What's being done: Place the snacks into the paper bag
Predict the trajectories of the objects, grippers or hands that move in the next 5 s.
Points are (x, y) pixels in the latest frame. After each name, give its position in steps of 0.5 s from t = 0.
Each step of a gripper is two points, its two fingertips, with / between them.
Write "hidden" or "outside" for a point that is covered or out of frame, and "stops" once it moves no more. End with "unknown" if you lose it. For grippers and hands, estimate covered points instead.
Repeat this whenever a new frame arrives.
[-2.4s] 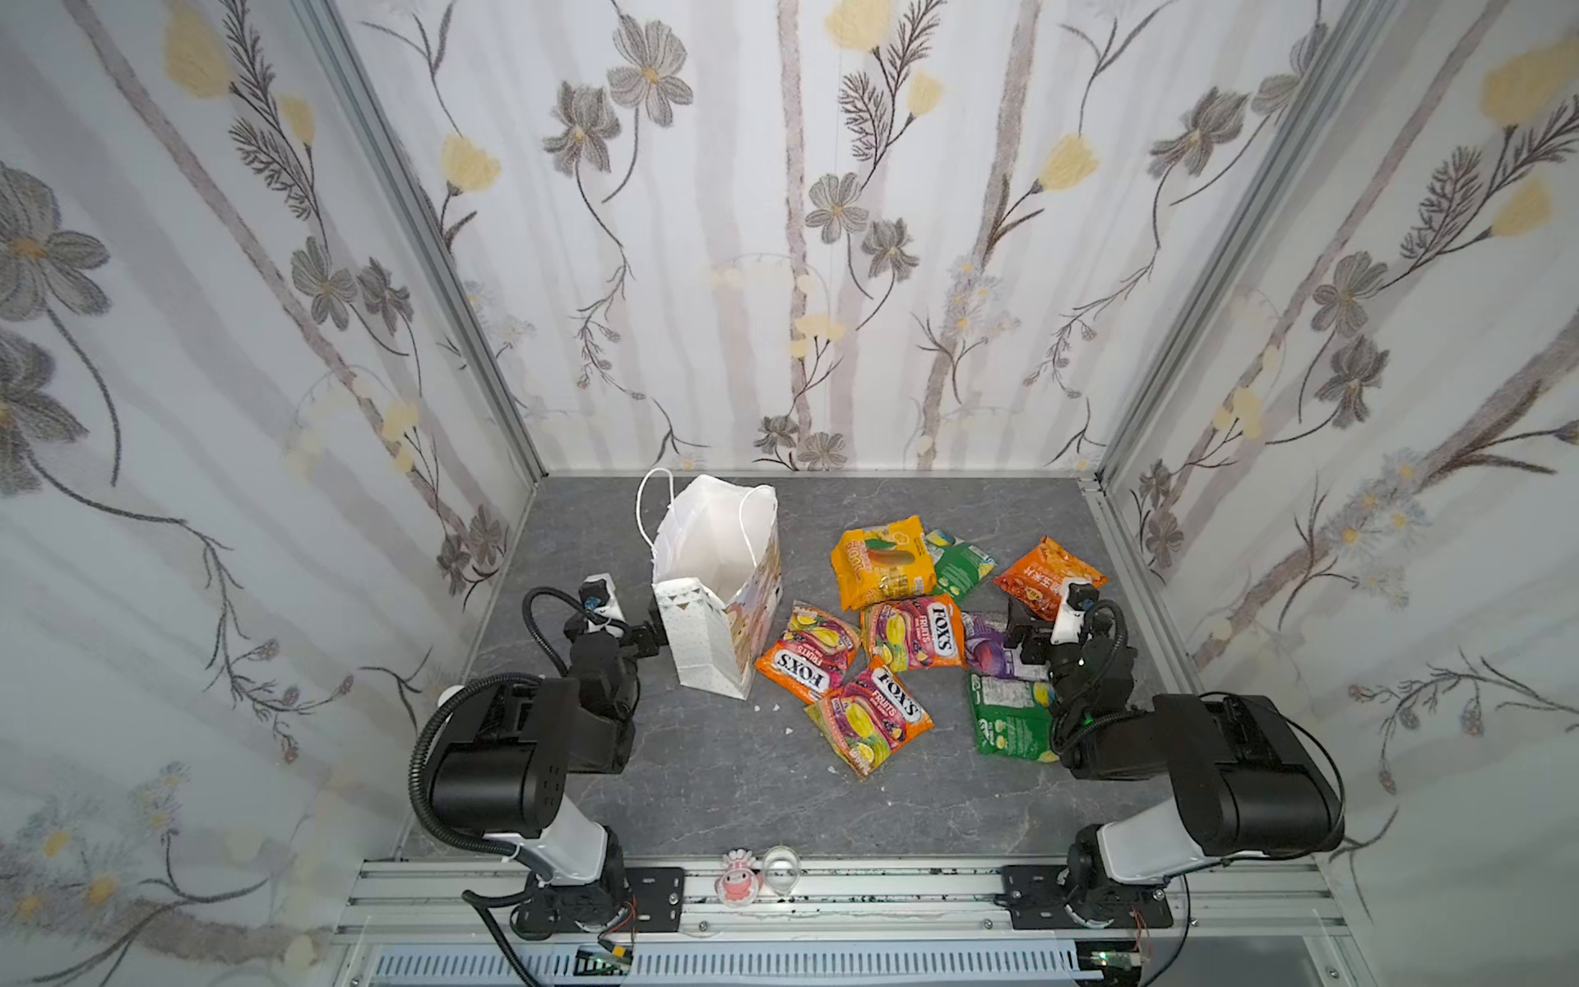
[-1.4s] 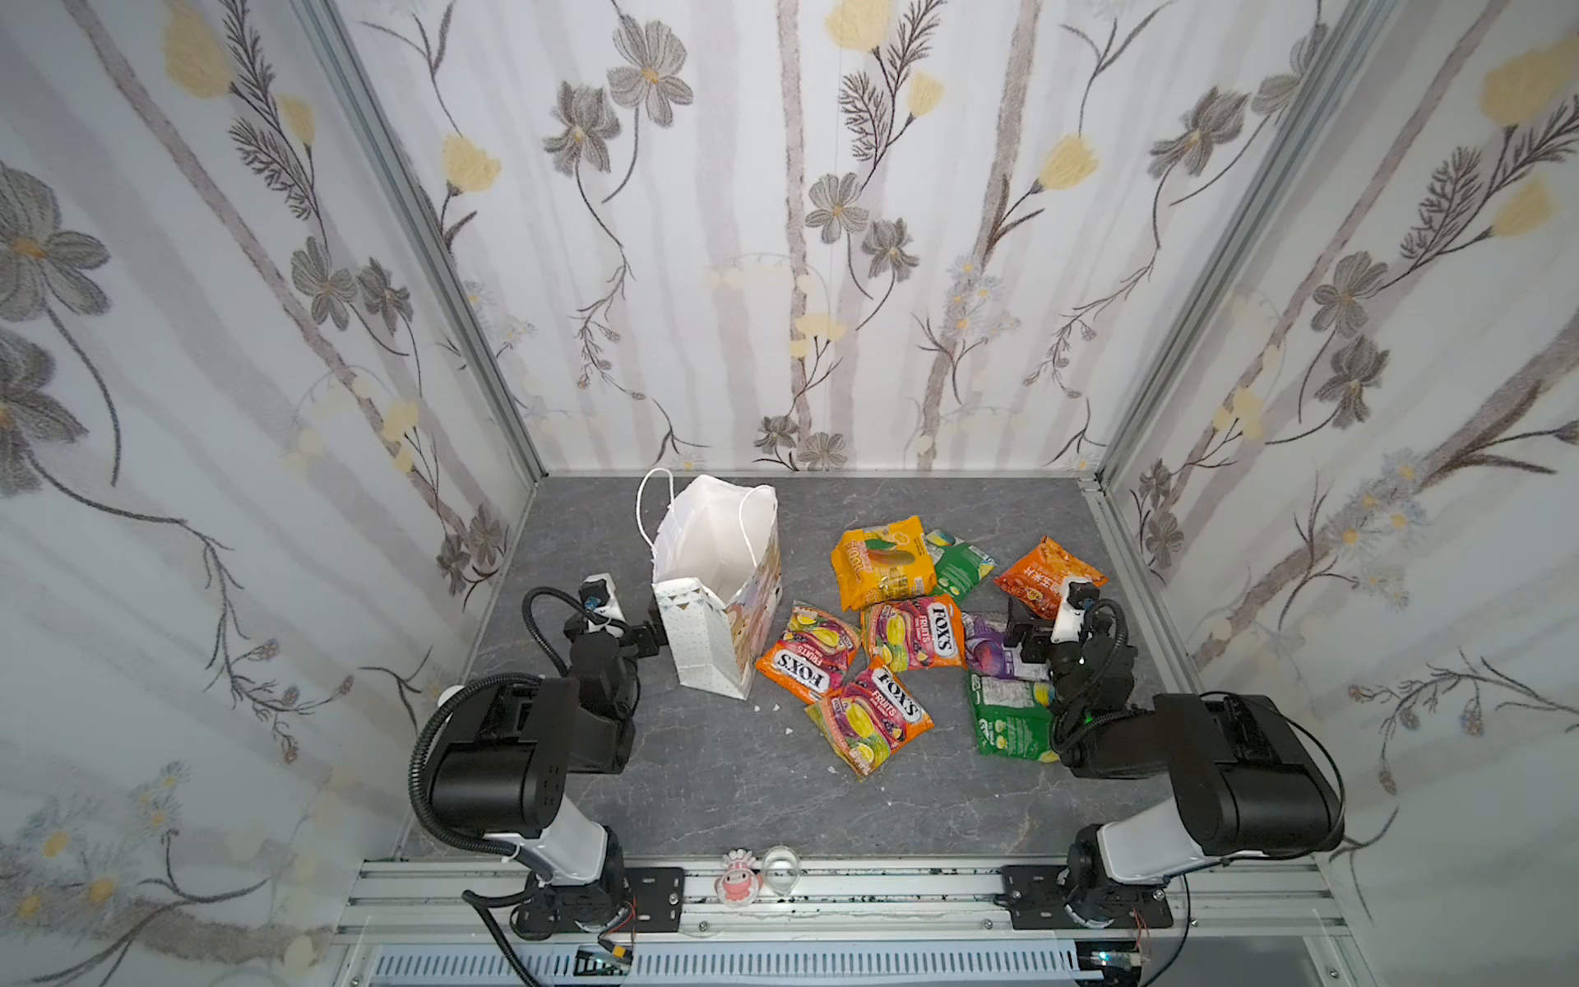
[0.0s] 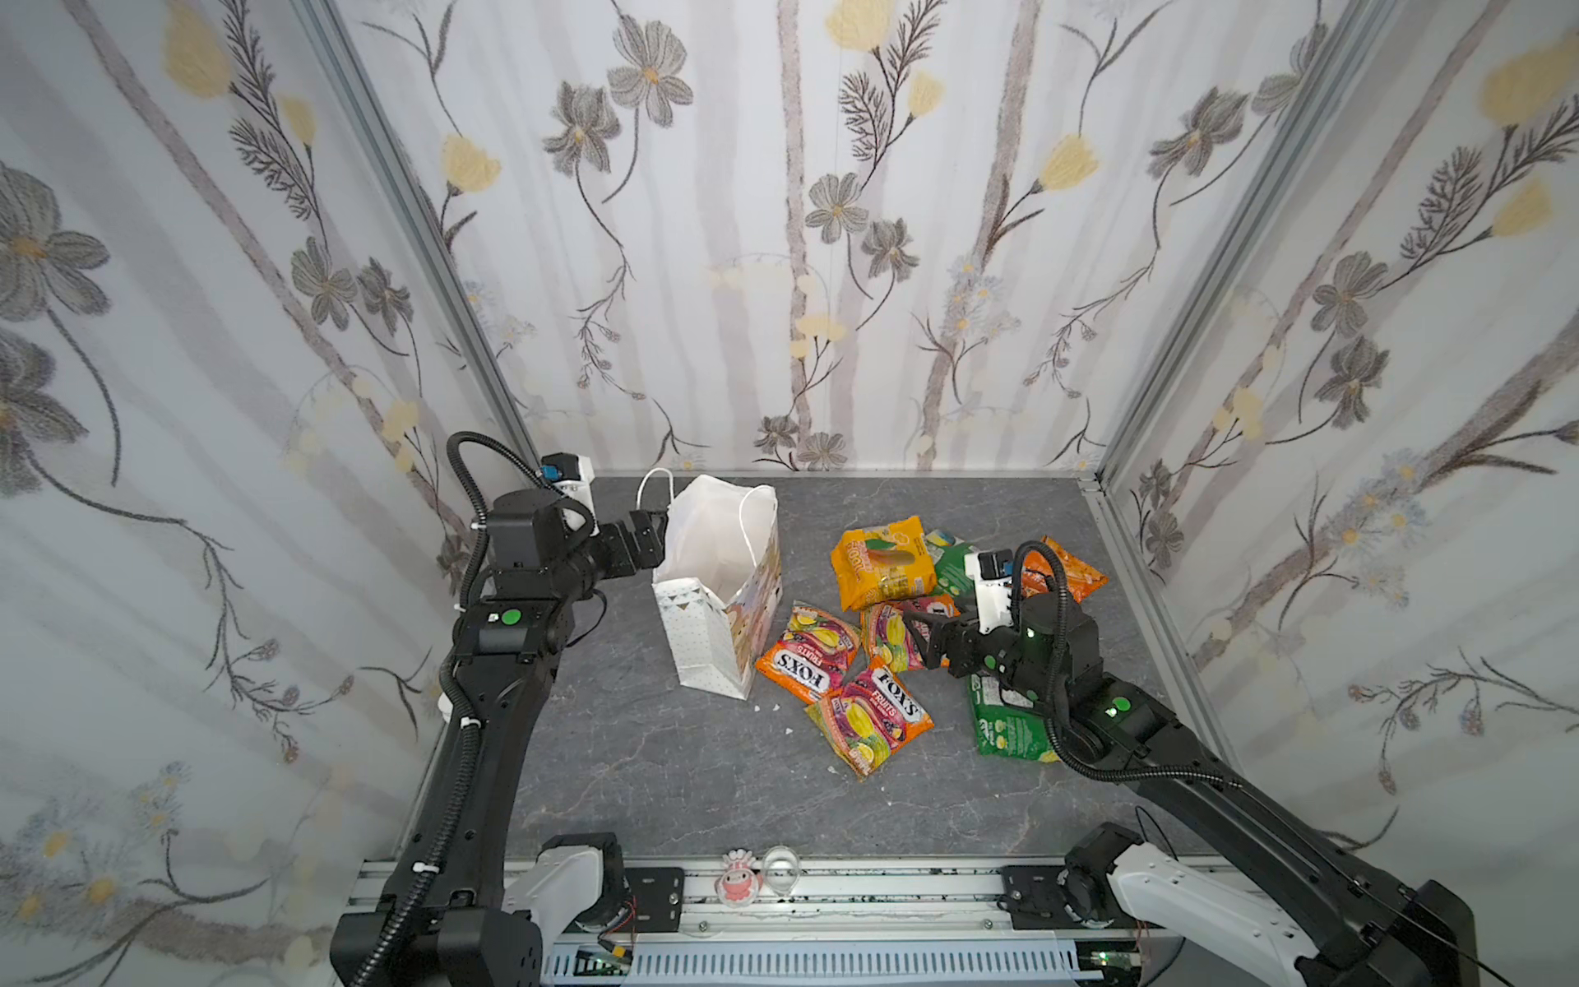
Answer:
robot's left gripper: (599, 524)/(663, 515) (639, 536)/(674, 534) (654, 539)/(663, 539) (650, 553)/(652, 553) (645, 563)/(647, 562) (614, 546)/(657, 542) (601, 535)/(665, 528) (600, 546)/(664, 540) (601, 547)/(665, 542) (598, 546)/(663, 542) (595, 530)/(661, 525)
robot's right gripper: (905, 616)/(951, 603) (904, 621)/(949, 612) (907, 621)/(954, 614) (914, 617)/(965, 610) (913, 641)/(963, 635) (899, 697)/(944, 686) (889, 698)/(928, 686) (882, 701)/(912, 690) (894, 697)/(898, 696) (888, 694)/(910, 687) (903, 706)/(937, 698)

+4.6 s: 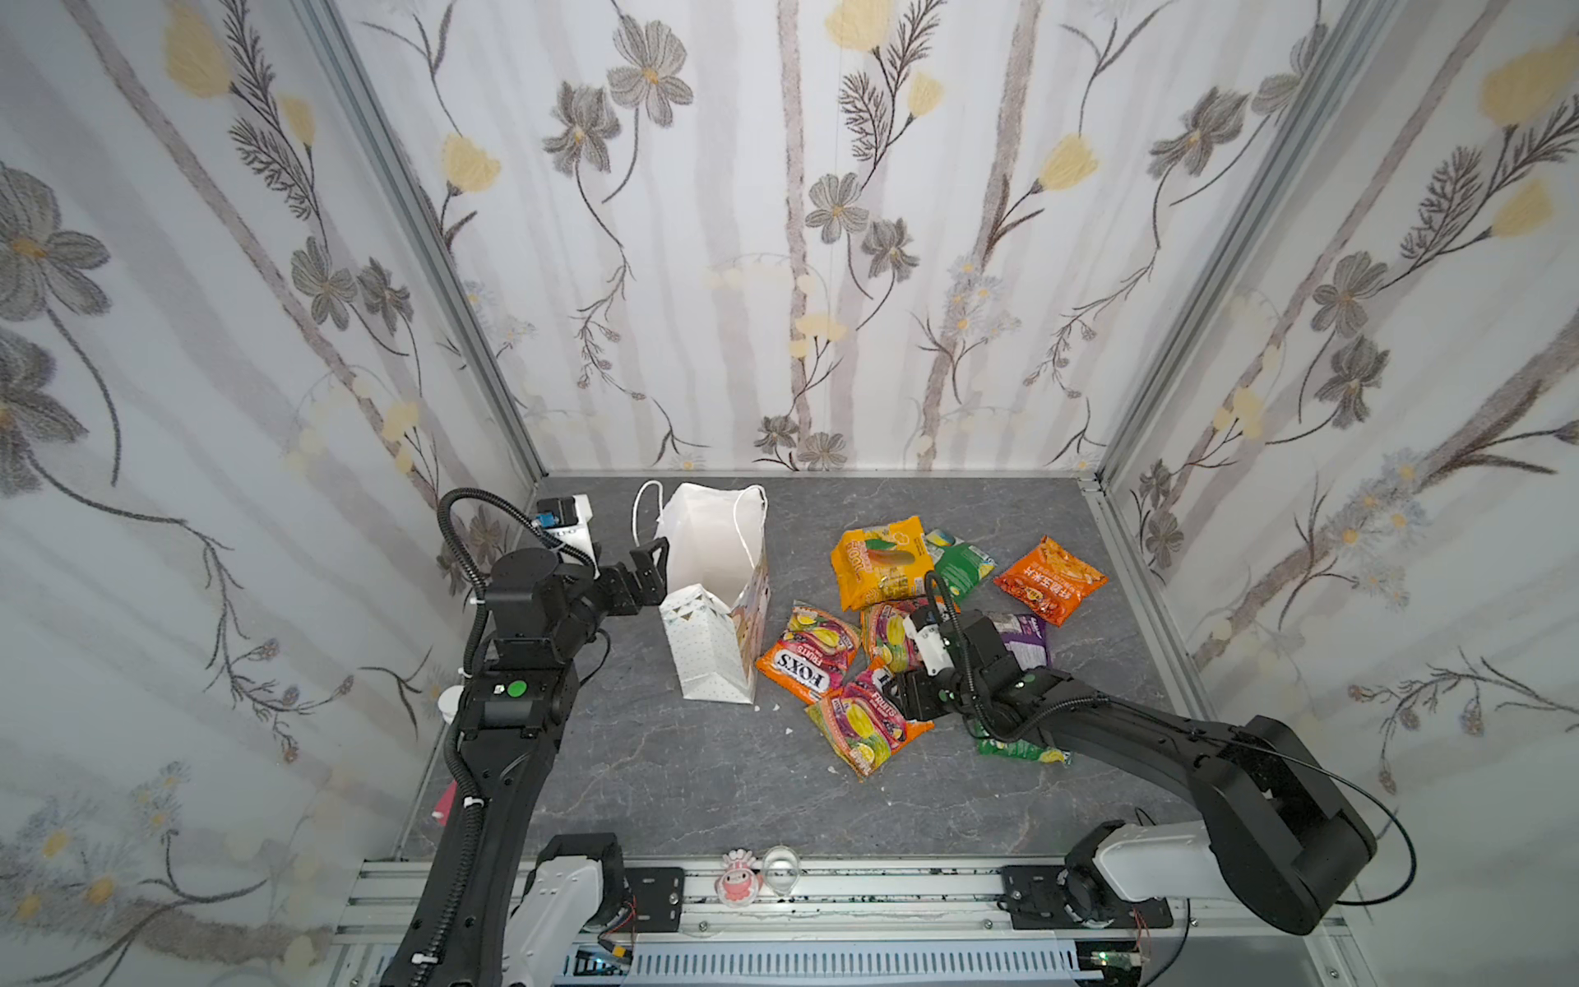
orange Fox's candy packet: (871, 721) (870, 718) (869, 715) (870, 711) (876, 690) (870, 631) (837, 554) (788, 487) (726, 479) (700, 485) (707, 502)
robot's left gripper: (598, 546)/(663, 542) (595, 523)/(661, 518) (600, 538)/(664, 531) (609, 550)/(671, 542) (603, 536)/(666, 529) (607, 537)/(669, 530) (612, 541)/(666, 536) (613, 542)/(667, 538) (620, 544)/(668, 540) (624, 546)/(669, 542) (633, 551)/(677, 546)
robot's right gripper: (885, 692)/(913, 684) (901, 713)/(935, 704) (895, 713)/(926, 706) (906, 708)/(908, 707) (909, 677)/(909, 677) (898, 621)/(898, 621) (876, 553)/(876, 553) (813, 482)/(813, 482) (742, 486)/(742, 486) (713, 496)/(713, 496) (720, 508)/(720, 508)

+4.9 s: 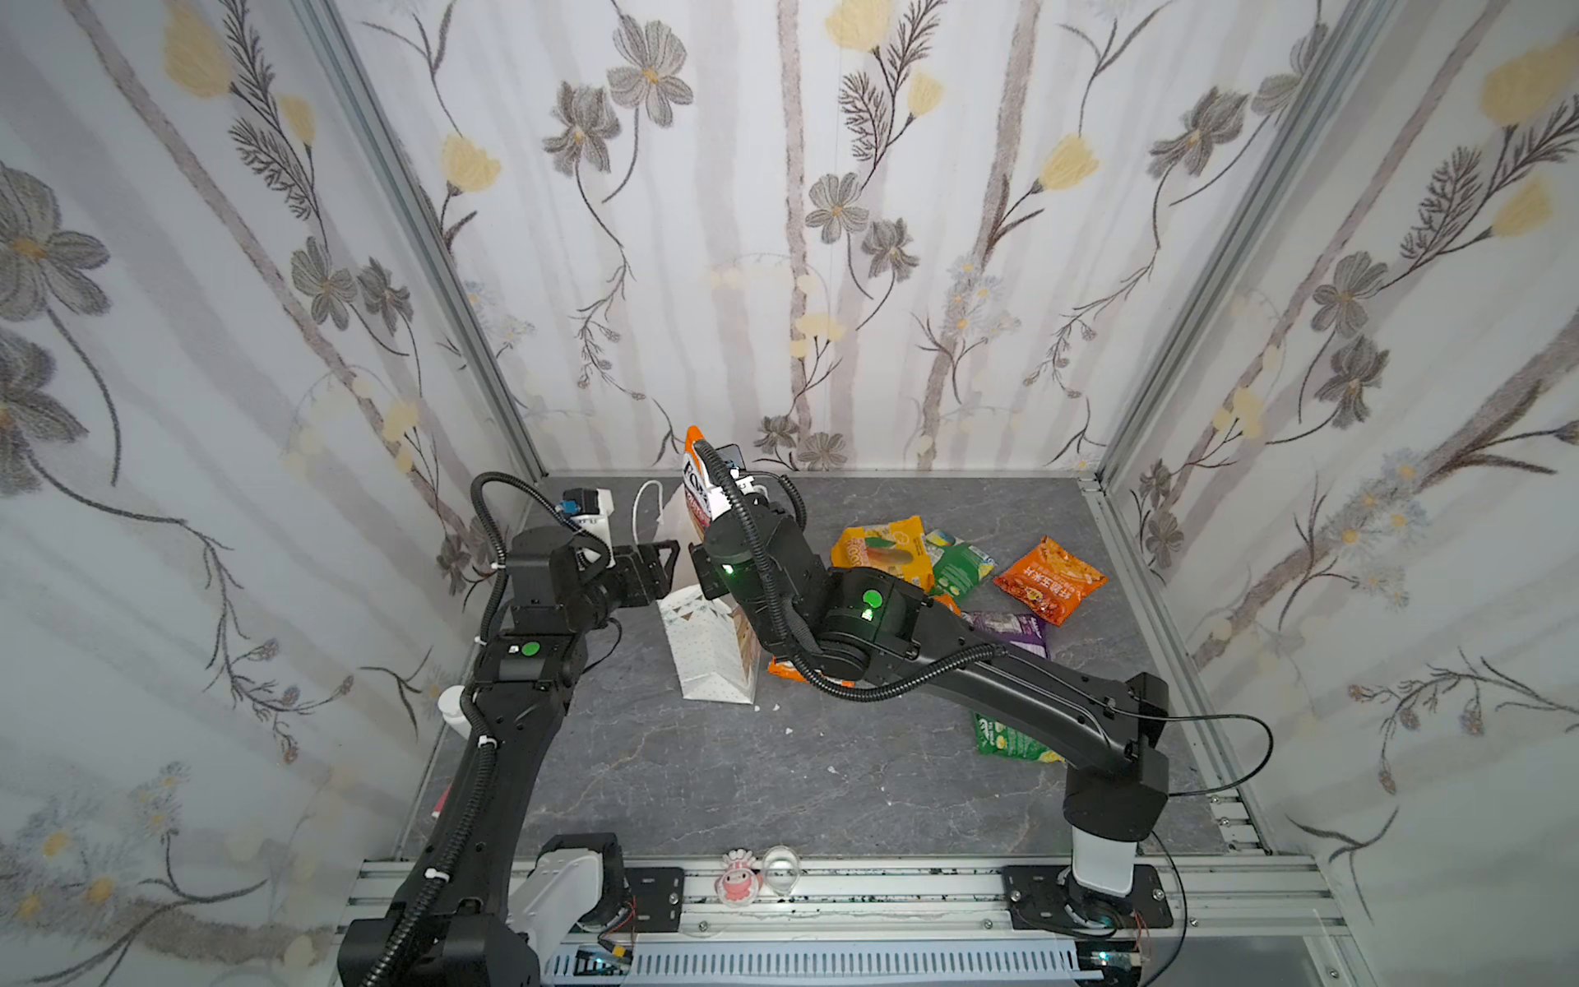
orange Fox's candy packet: (706, 498) (714, 515) (715, 536) hidden hidden hidden hidden (735, 617) stops
robot's right gripper: (718, 506)/(718, 506) (727, 517)/(727, 517) (722, 533)/(722, 533) (718, 542)/(718, 542) (708, 547)/(721, 542) (686, 548)/(697, 542) (759, 596)/(772, 588) (849, 660)/(858, 656) (857, 679)/(868, 677) (844, 695)/(862, 691) (826, 684)/(850, 675)

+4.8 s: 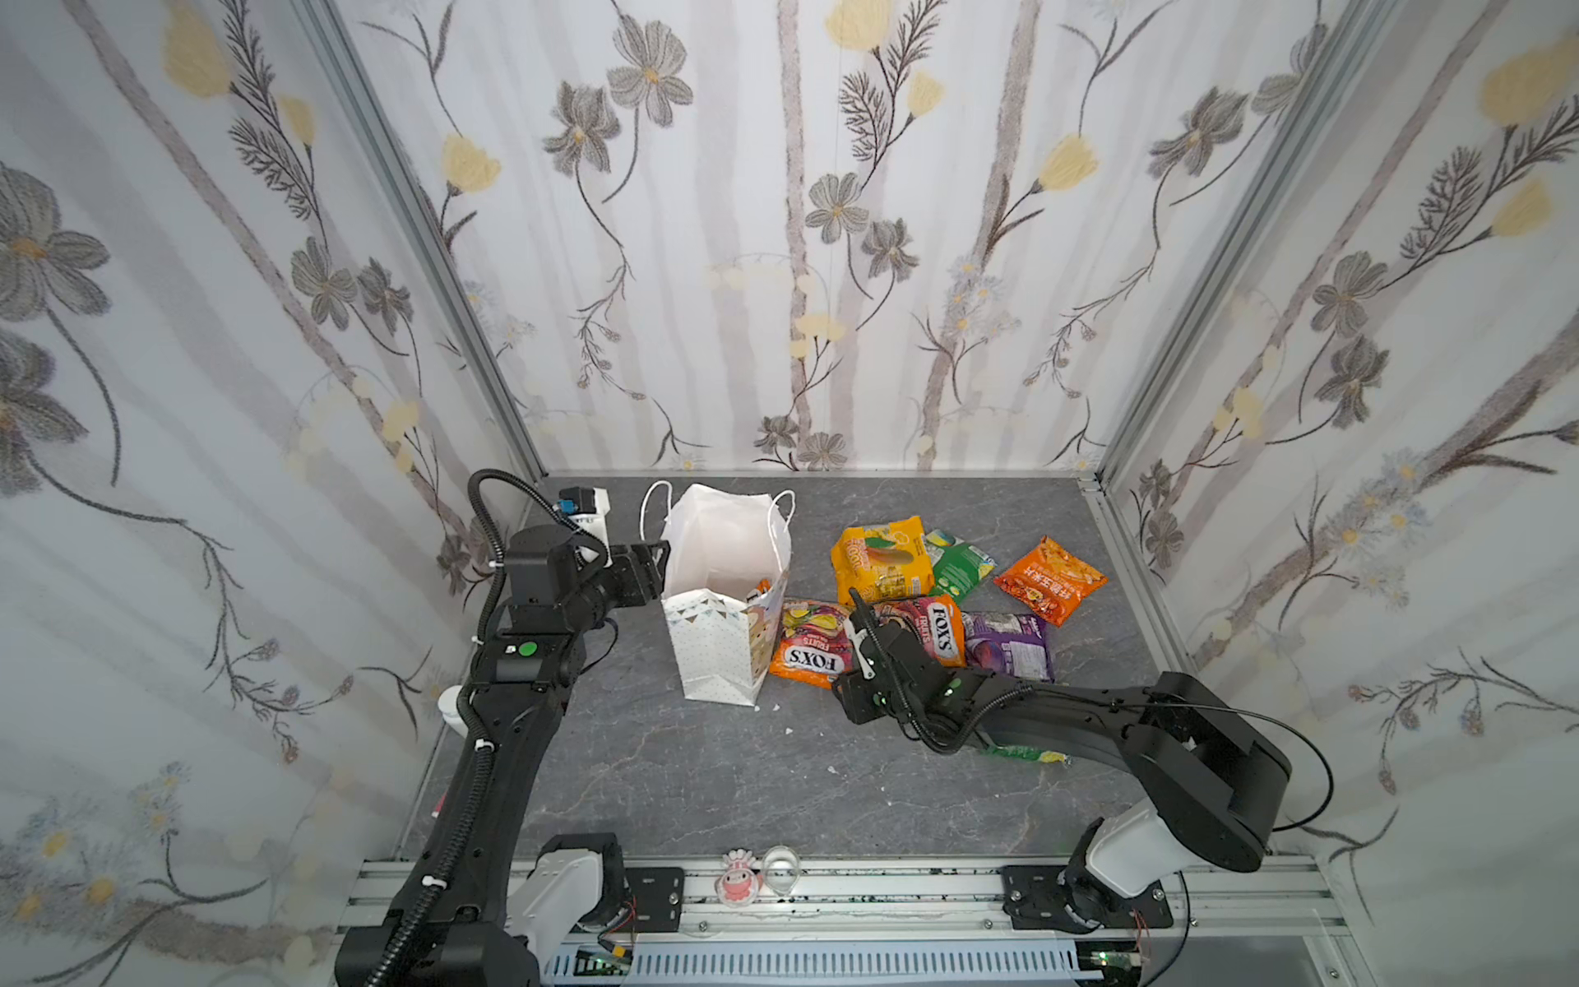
robot's right gripper: (833, 688)/(856, 680) (823, 683)/(850, 673) (823, 684)/(855, 671) (821, 679)/(854, 666) (820, 676)/(843, 666) (830, 671)/(835, 669) (840, 675)/(840, 675) (834, 669)/(834, 669) (839, 663)/(839, 663) (842, 657)/(842, 657) (842, 646)/(842, 646)

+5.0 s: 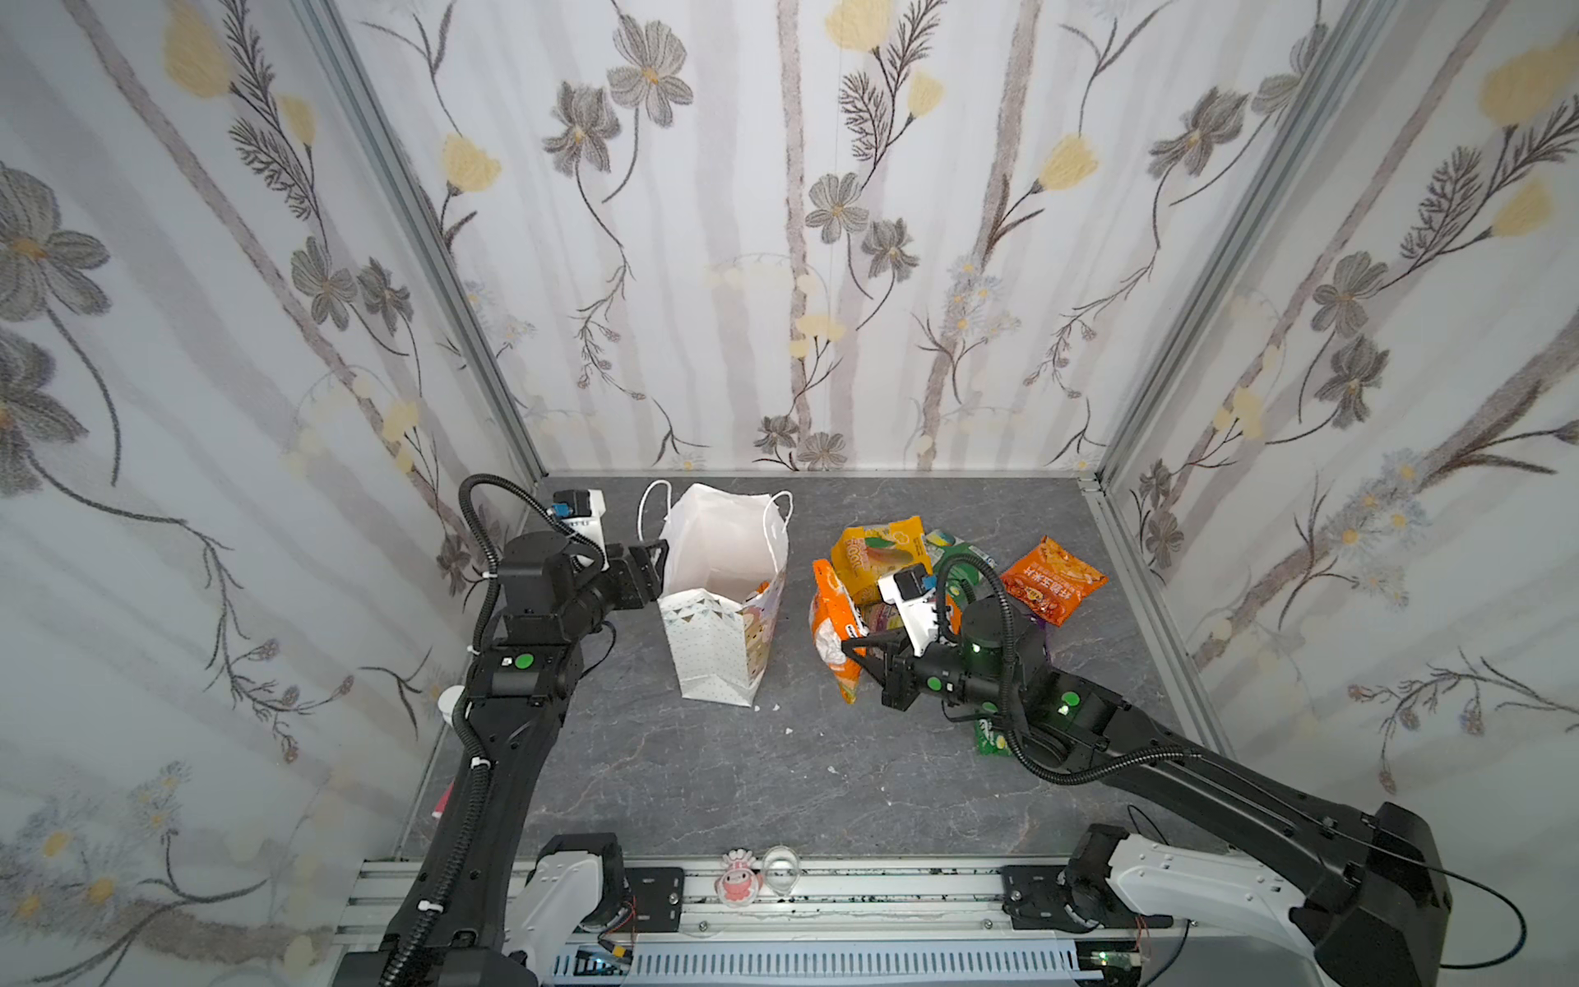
orange Fox's candy packet: (836, 629) (818, 611) (761, 577) (720, 542) (705, 524) (699, 524) (687, 531) (689, 567) (696, 596) stops
robot's right gripper: (842, 647)/(842, 647) (830, 632)/(830, 632) (769, 597)/(769, 597) (727, 543)/(727, 543) (702, 535)/(702, 535) (701, 517)/(701, 517) (686, 538)/(686, 538) (673, 550)/(685, 541) (670, 547)/(677, 540) (686, 562)/(695, 553) (793, 572)/(804, 565)

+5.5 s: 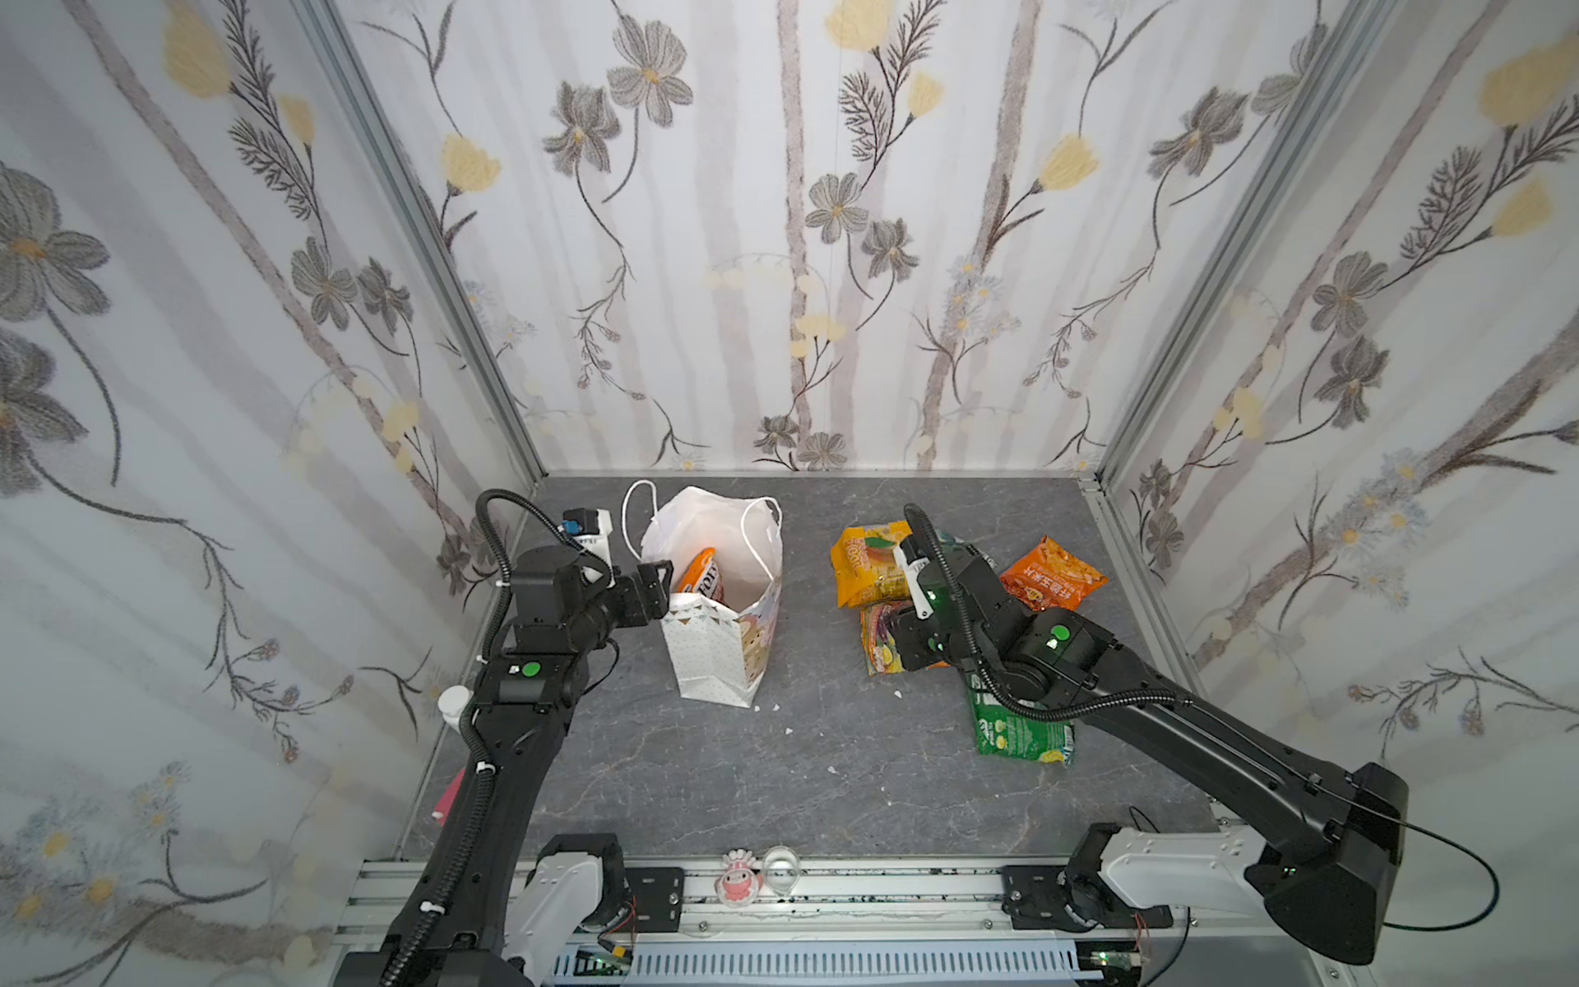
green Fox's candy packet: (1021, 718) (1021, 718) (1021, 718) (1021, 718) (1024, 719) (1026, 721) (1007, 721) (977, 708) (913, 691) (895, 644) (881, 607)
robot's left gripper: (619, 570)/(669, 566) (607, 535)/(659, 530) (610, 551)/(662, 544) stops
robot's right gripper: (887, 621)/(907, 614) (954, 684)/(978, 679) (962, 711)/(986, 704) (961, 712)/(981, 706) (964, 711)/(980, 706) (974, 711)/(974, 711) (958, 697)/(958, 697) (943, 680)/(943, 680) (925, 673)/(925, 673) (900, 635)/(900, 635) (872, 585)/(872, 585)

